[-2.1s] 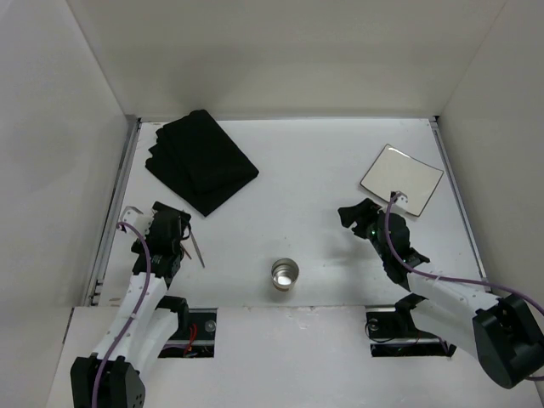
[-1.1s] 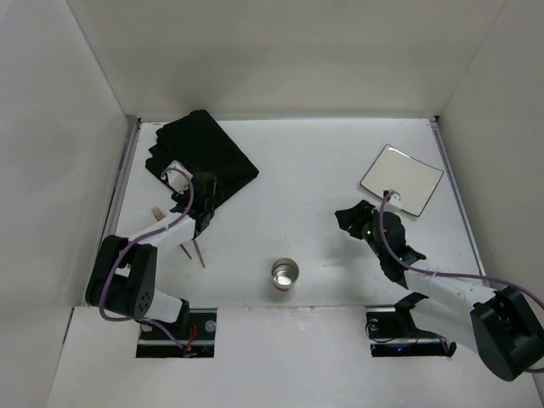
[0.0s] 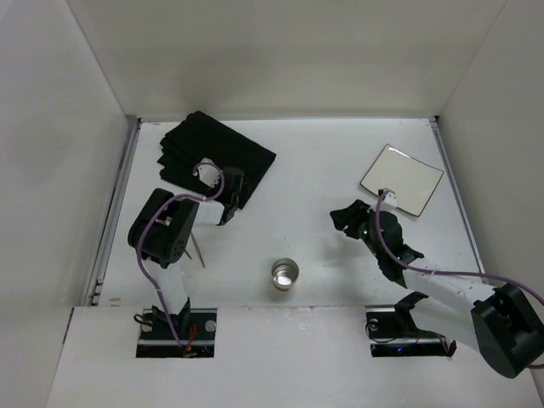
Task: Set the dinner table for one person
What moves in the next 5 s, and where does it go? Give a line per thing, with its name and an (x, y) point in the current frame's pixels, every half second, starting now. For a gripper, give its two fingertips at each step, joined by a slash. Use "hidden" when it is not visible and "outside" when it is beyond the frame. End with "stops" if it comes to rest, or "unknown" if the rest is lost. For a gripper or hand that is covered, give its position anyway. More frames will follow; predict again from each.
black cloth placemat: (216, 159) (236, 178) (237, 180) (239, 181) (248, 184) (249, 184) (249, 184) (251, 184) (266, 183) (276, 181) (280, 178)
left gripper: (239, 179)/(244, 184) (244, 208)/(248, 213) (211, 190)/(232, 205) (204, 203)/(221, 219) (208, 194)/(224, 209) (185, 200)/(210, 210) (166, 205)/(199, 211) (178, 211)/(208, 222) (218, 219)/(234, 238) (220, 212)/(232, 228) (205, 201)/(214, 217)
right gripper: (336, 228)/(331, 212) (330, 229)/(324, 214) (293, 205)/(293, 191) (291, 204)/(292, 199) (295, 216)/(297, 211) (261, 209)/(263, 202) (229, 203)/(233, 195) (236, 200)/(238, 195) (327, 187)/(330, 181) (343, 206)/(345, 201) (354, 217)/(356, 212)

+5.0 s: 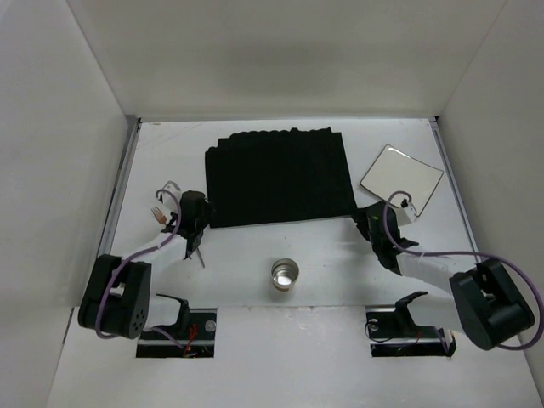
left gripper: (205, 201)/(213, 216) (202, 201)/(219, 223) (215, 212)/(224, 226) (202, 212)/(207, 217) (188, 202)/(212, 220) (196, 209)/(221, 225) (195, 205)/(221, 222) (194, 201)/(221, 219) (209, 204)/(214, 210) (200, 213)/(204, 217) (197, 217)/(205, 224)
right gripper: (354, 217)/(356, 212) (356, 224)/(351, 212) (351, 218)/(354, 212) (339, 223)/(343, 217) (344, 173)/(343, 161) (328, 153)/(331, 141) (336, 152)/(339, 144) (347, 153)/(349, 147) (347, 152)/(348, 147) (333, 147)/(336, 142) (341, 150)/(343, 144)

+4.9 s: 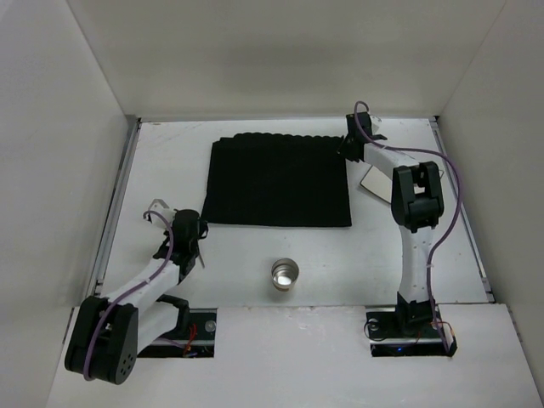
white square plate: (401, 179) (401, 179) (401, 179) (401, 179) (401, 179) (401, 178) (399, 175) (387, 173) (340, 153) (304, 167) (283, 172)
left gripper: (201, 218)/(205, 224) (194, 206)/(216, 221) (229, 195)/(243, 210) (235, 205)/(248, 220) (242, 212)/(254, 225) (246, 215)/(255, 225) (241, 213)/(251, 226) (234, 210)/(247, 224) (227, 208)/(240, 223) (220, 205)/(236, 222) (217, 204)/(235, 221)
right gripper: (339, 150)/(342, 145) (348, 158)/(349, 149) (364, 188)/(362, 177) (399, 208)/(399, 197) (417, 217)/(418, 209) (417, 212)/(418, 204) (413, 207)/(414, 201) (403, 204)/(404, 197) (367, 184)/(365, 177) (332, 192)/(330, 185) (310, 194)/(309, 188)

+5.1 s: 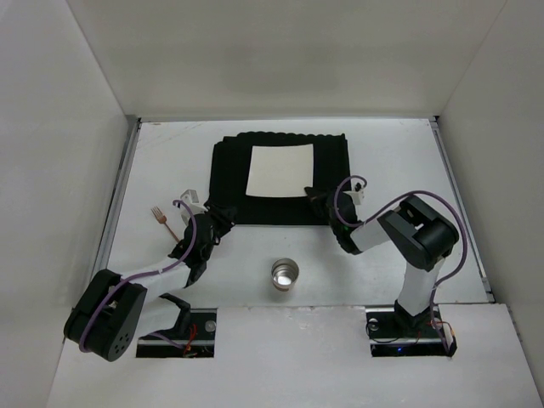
metal cup: (285, 274) (285, 274) (285, 274) (285, 274) (285, 274) (285, 274) (285, 272) (296, 239) (332, 147) (334, 142) (331, 143)
right gripper: (308, 193)/(306, 187) (306, 193)/(304, 187) (313, 196)/(308, 185) (327, 205)/(324, 194) (319, 224)/(317, 209) (296, 256)/(299, 234) (295, 265)/(296, 253) (305, 236)/(308, 231) (342, 150)/(346, 146) (342, 142)/(346, 138) (339, 141)/(344, 136)

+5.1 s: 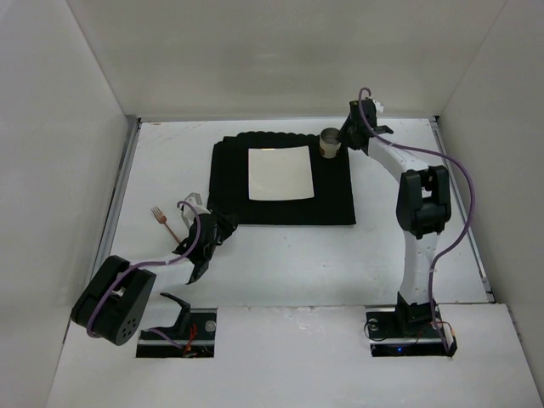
silver knife: (193, 238) (193, 238) hidden hidden hidden (198, 235) (270, 193) (309, 185) (327, 186) stops
left gripper: (219, 208)/(237, 224) (202, 199)/(224, 216) (195, 223)/(209, 230) (195, 228)/(205, 232) (195, 228)/(203, 231) (196, 229)/(201, 230) (267, 187)/(272, 188) (306, 179)/(312, 181) (324, 182)/(329, 183) (325, 184)/(331, 186) (308, 187)/(317, 192)
right gripper: (338, 140)/(343, 136) (343, 178)/(344, 162) (339, 216)/(335, 199) (338, 219)/(334, 203) (338, 219)/(334, 202) (338, 218)/(334, 201) (361, 213)/(360, 196) (366, 212)/(365, 195) (365, 213)/(364, 195) (364, 213)/(363, 196) (362, 215)/(360, 198)

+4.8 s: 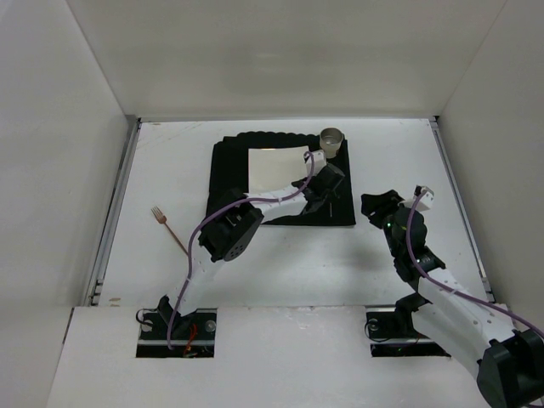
copper fork: (172, 232) (172, 232) (172, 232) (172, 232) (173, 231) (178, 226) (210, 192) (236, 184) (232, 185) stops
left gripper: (325, 184)/(333, 187) (285, 190)/(295, 198) (232, 198)/(243, 212) (168, 227)/(179, 228) (171, 229)/(176, 229) (175, 224)/(180, 224) (208, 191)/(213, 191) (234, 179)/(239, 179) (230, 180)/(235, 180) stops
right gripper: (364, 213)/(362, 196) (360, 218)/(358, 200) (353, 223)/(351, 206) (348, 224)/(345, 208) (347, 224)/(345, 208) (349, 219)/(346, 202) stops

